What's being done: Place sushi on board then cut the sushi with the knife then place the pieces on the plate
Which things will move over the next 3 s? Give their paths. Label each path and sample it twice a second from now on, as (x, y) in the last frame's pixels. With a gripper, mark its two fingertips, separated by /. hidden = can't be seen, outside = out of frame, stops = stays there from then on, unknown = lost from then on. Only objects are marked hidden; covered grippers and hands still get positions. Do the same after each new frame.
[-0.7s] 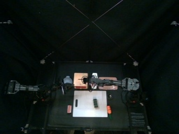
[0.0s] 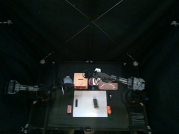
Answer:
red plastic knife: (93, 81) (95, 84) (97, 87) (97, 94) (97, 95) (97, 96) (97, 97)
left gripper: (74, 86)/(74, 85) (75, 86)/(75, 85) (75, 87)/(75, 86) (80, 93)/(80, 93) (86, 97)/(86, 97) (90, 99)/(90, 98) (91, 99)/(91, 98)
right gripper: (94, 79)/(94, 80) (98, 83)/(97, 84) (102, 87)/(101, 88) (102, 93)/(102, 94) (102, 94)/(102, 95) (102, 95)/(102, 96) (102, 96)/(102, 97)

